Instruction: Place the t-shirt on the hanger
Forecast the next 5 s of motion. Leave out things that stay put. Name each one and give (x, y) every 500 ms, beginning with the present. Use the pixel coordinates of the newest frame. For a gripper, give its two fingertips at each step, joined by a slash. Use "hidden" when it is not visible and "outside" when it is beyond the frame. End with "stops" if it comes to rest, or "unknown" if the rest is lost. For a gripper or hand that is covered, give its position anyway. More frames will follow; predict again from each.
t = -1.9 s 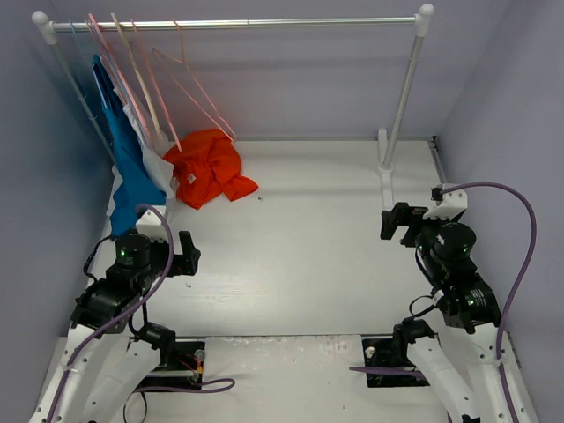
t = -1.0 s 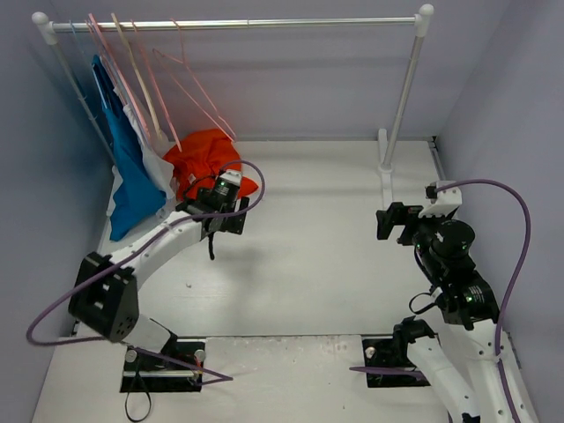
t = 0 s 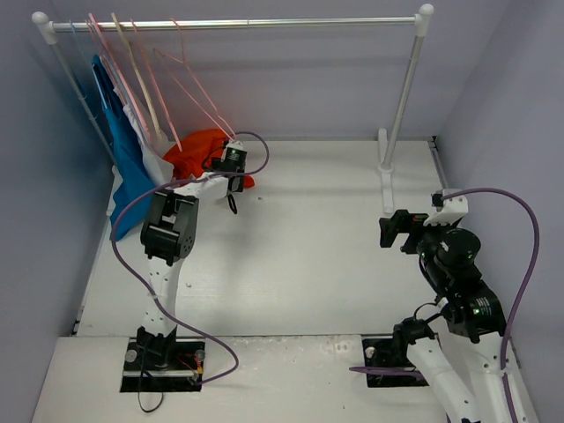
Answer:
orange t-shirt: (206, 166) (226, 186) (309, 270) (310, 271) (307, 264) (309, 249) (310, 246) (310, 246) (309, 248) (306, 254) (301, 250)
robot's left gripper: (219, 186)/(233, 187) (268, 225)/(271, 226) (277, 265)/(295, 272) (240, 261)/(258, 258) (266, 231)/(269, 230) (299, 196)/(315, 201) (241, 252)/(260, 250) (254, 267)/(268, 263) (264, 270)/(267, 269) (263, 271)/(265, 270) (255, 271)/(257, 270)
robot's right gripper: (381, 219)/(420, 218) (382, 216)/(421, 215) (378, 211)/(417, 208) (359, 214)/(388, 210) (359, 213)/(388, 209) (368, 211)/(398, 208) (352, 203)/(370, 201) (318, 198)/(330, 195) (290, 203)/(301, 198) (281, 210)/(291, 204) (289, 206)/(291, 204)

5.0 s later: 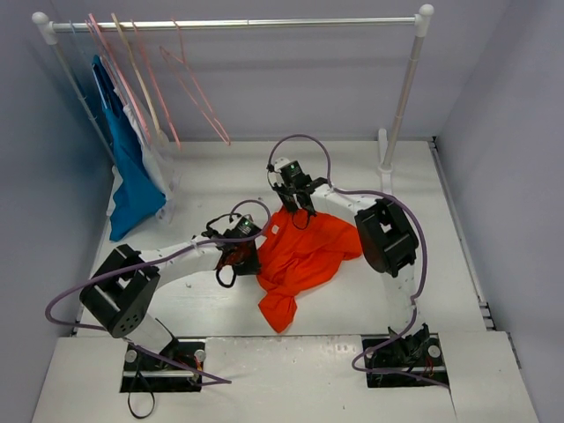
orange t-shirt: (302, 254) (289, 207) (284, 161) (286, 238) stops
robot's left gripper: (256, 271)/(258, 271) (249, 182)/(252, 182) (228, 132)/(232, 133) (234, 246)/(237, 247) (233, 248)/(253, 249) (223, 239)/(245, 238) (207, 227)/(231, 223) (221, 150)/(246, 143) (212, 142)/(235, 135) (202, 132)/(224, 124) (210, 129)/(215, 127)
robot's right gripper: (289, 206)/(291, 205) (304, 140)/(308, 139) (359, 113)/(364, 112) (338, 220)/(341, 220) (325, 231)/(343, 230) (304, 182)/(327, 173) (290, 177)/(314, 166) (321, 204)/(348, 195) (333, 213)/(361, 205) stops

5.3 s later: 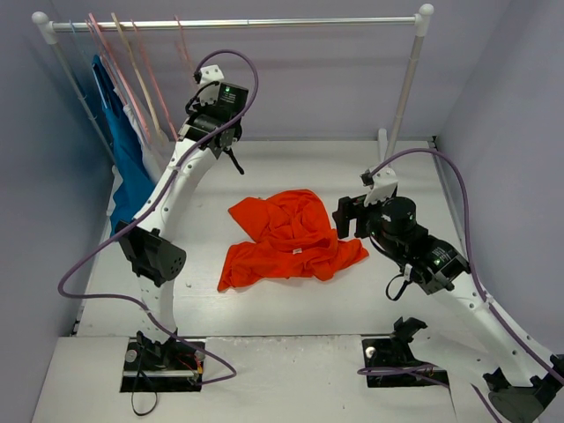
pink wire hanger: (197, 84) (190, 67) (211, 110) (240, 170) (256, 219) (257, 232) (259, 243) (261, 249) (261, 249) (263, 247) (268, 243)
robot's left gripper: (209, 128)/(213, 127) (200, 117)/(204, 116) (212, 160)/(216, 160) (213, 221)/(216, 223) (213, 261)/(216, 263) (211, 272)/(213, 274) (211, 282)/(213, 284) (211, 286)/(213, 288) (211, 285)/(213, 287) (213, 284)/(215, 286) (220, 277)/(222, 280)
robot's right gripper: (334, 213)/(364, 204) (331, 214)/(360, 204) (330, 214)/(359, 205) (328, 220)/(349, 213) (316, 239)/(335, 232) (319, 237)/(337, 230) (323, 238)/(338, 232) (323, 237)/(337, 230) (321, 238)/(334, 232) (325, 243)/(335, 238) (332, 238)/(335, 237)

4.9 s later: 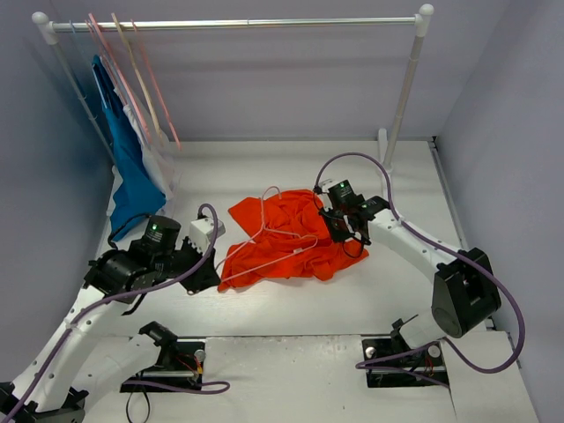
orange t-shirt: (288, 241) (288, 241) (290, 238) (290, 232) (293, 221) (310, 210) (315, 208) (311, 205) (307, 209) (307, 217) (310, 218)
pink wire hanger: (266, 244) (274, 241) (282, 226) (294, 207) (311, 186) (330, 174) (333, 174) (322, 178) (313, 184) (318, 191) (321, 191)
robot's left gripper: (218, 278)/(220, 280) (224, 273)/(227, 275) (230, 265)/(232, 267) (249, 248)/(251, 250) (274, 233)/(276, 235) (290, 218)/(292, 221) (292, 215)/(294, 217) (286, 220)/(288, 222) (276, 225)/(278, 228) stops
robot's right gripper: (332, 238)/(335, 237) (331, 236)/(334, 235) (328, 224)/(330, 223) (316, 193)/(319, 191) (310, 172)/(313, 170) (320, 167)/(323, 165) (328, 182)/(341, 171) (339, 179)/(360, 160) (338, 168)/(357, 141) (323, 180)/(335, 151) (326, 181)/(328, 174)

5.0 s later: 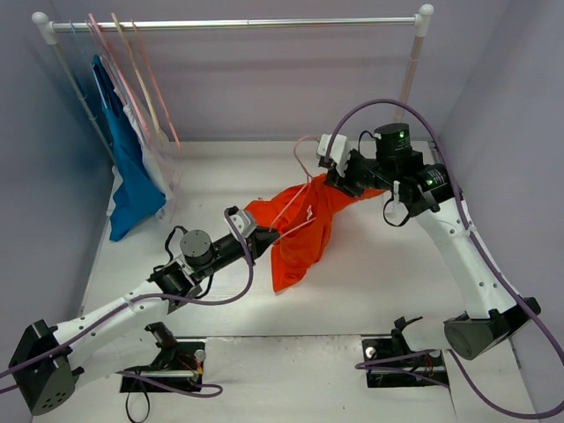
orange t-shirt: (309, 218) (317, 224) (318, 220) (320, 219) (320, 219) (320, 219) (321, 217) (316, 212) (320, 204) (317, 188) (316, 216)
pink wire hanger: (321, 191) (321, 192) (321, 183) (322, 180) (324, 181) (325, 182) (330, 187) (331, 191) (328, 180) (318, 159) (311, 190)
robot's left gripper: (277, 230)/(280, 232) (243, 186)/(269, 199) (205, 164)/(238, 162) (257, 205)/(284, 201) (276, 215)/(296, 211) (286, 217)/(295, 215) (266, 203)/(269, 202) (245, 176)/(248, 175) (258, 164)/(262, 164) (264, 133)/(268, 133) (274, 182)/(277, 183)
robot's right gripper: (325, 181)/(328, 172) (332, 185)/(334, 181) (337, 176)/(340, 171) (337, 175)/(340, 171) (339, 176)/(342, 172) (340, 177)/(343, 173) (345, 182)/(348, 178) (349, 189)/(352, 185) (340, 178)/(343, 174) (329, 141)/(332, 137) (321, 186)/(324, 182)

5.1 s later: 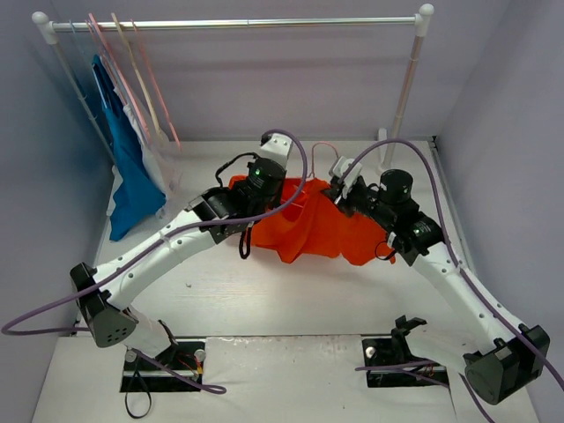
orange t-shirt: (316, 219) (310, 217) (299, 217) (299, 221) (298, 222) (296, 222) (297, 221) (298, 221) (299, 220) (287, 185) (276, 134)
pink wire hanger: (310, 194) (311, 194) (308, 196) (307, 200) (305, 202) (304, 201) (306, 198) (303, 198) (303, 196) (293, 142) (280, 67)
robot's left gripper: (273, 185)/(276, 186) (264, 182)/(281, 188) (231, 157)/(246, 167) (228, 174)/(238, 187) (237, 185)/(243, 199) (240, 192)/(245, 204) (247, 200)/(249, 205) (253, 197)/(256, 204) (258, 201)/(259, 204) (244, 181)/(246, 185) (221, 99)/(226, 103)
robot's right gripper: (321, 189)/(324, 185) (323, 190)/(325, 186) (319, 193)/(322, 189) (318, 198)/(321, 194) (318, 200)/(320, 195) (314, 199)/(316, 194) (316, 194)/(318, 190) (313, 195)/(314, 191) (313, 193)/(316, 187) (323, 198)/(335, 176) (349, 168)/(373, 145)

